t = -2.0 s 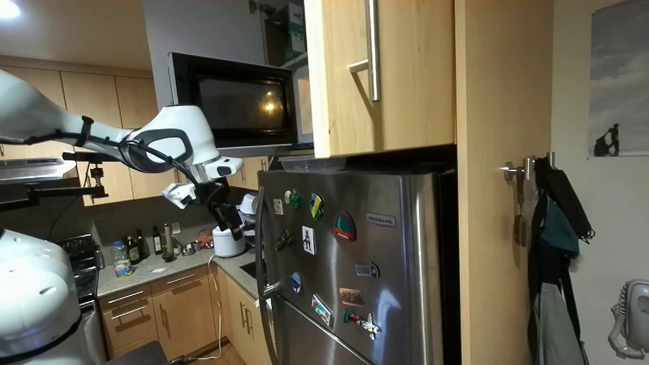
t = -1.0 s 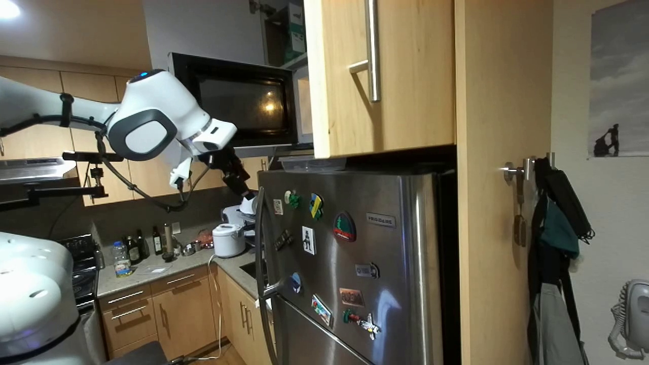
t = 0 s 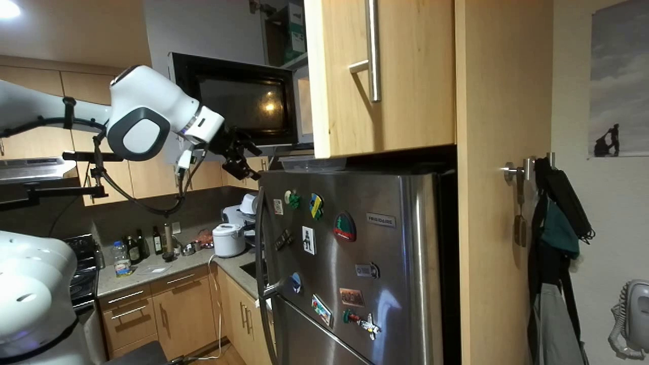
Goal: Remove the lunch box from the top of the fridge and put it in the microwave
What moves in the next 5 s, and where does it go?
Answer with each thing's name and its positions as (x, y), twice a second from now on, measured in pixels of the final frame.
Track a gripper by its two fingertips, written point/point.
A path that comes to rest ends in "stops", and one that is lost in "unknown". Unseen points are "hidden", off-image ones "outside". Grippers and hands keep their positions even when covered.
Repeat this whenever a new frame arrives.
clear plastic lunch box: (312, 163) (312, 163) (312, 163) (312, 163) (312, 163) (312, 163) (312, 163) (312, 162) (303, 150) (297, 135) (299, 128)
gripper: (259, 176)/(259, 154) (266, 173)/(271, 147) (276, 178)/(284, 150) (284, 172)/(292, 145) (288, 172)/(296, 146) (288, 173)/(296, 150) (294, 166)/(297, 158) (294, 164)/(295, 160) (282, 153)/(284, 149) (277, 140)/(279, 136) (281, 132)/(282, 128)

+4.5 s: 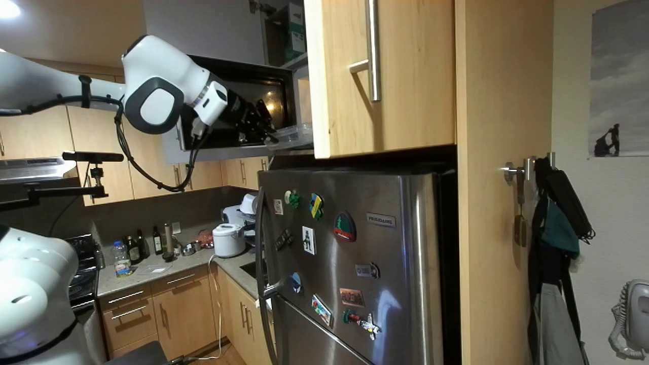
clear plastic lunch box: (297, 136) (299, 128) (309, 112) (322, 104) (322, 104) (322, 115) (322, 121) (322, 122) (322, 120) (322, 119) (328, 124)
gripper: (277, 140)/(279, 136) (281, 134)/(282, 130) (289, 115)/(290, 111) (305, 103)/(305, 99) (306, 101)/(306, 97) (307, 112)/(308, 109) (311, 119)/(312, 115) (316, 114)/(316, 111) (318, 107)/(319, 103) (323, 102)/(324, 99) (330, 110)/(331, 107)

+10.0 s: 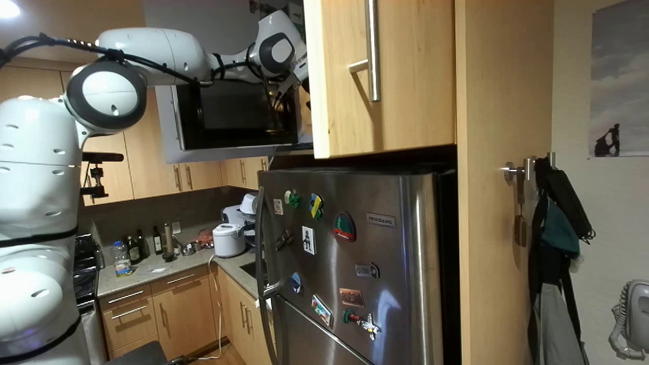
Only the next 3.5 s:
gripper: (330, 120)/(337, 107) (327, 110)/(337, 93) (322, 103)/(331, 86) (310, 126)/(321, 111) (288, 141)/(299, 128) (275, 153)/(284, 144) (269, 162)/(274, 159) (265, 171)/(259, 173)

